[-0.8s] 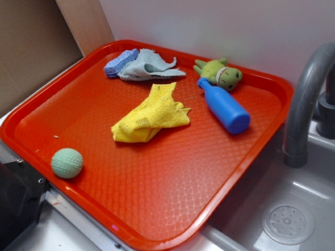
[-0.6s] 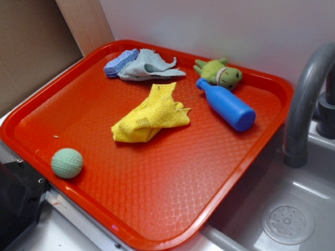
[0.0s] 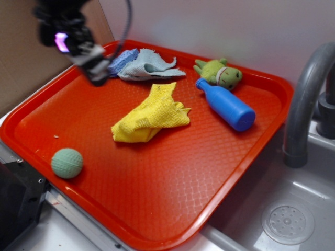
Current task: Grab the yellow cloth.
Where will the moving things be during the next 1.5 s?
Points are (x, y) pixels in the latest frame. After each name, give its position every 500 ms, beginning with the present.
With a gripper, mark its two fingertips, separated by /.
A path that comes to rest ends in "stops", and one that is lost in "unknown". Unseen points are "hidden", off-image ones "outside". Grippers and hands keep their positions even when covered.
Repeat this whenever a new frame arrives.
yellow cloth: (151, 115) (151, 115) (152, 116) (137, 100)
robot's right gripper: (75, 47)/(98, 68) (129, 96)/(144, 119) (132, 115)/(143, 129) (94, 69)/(99, 73)

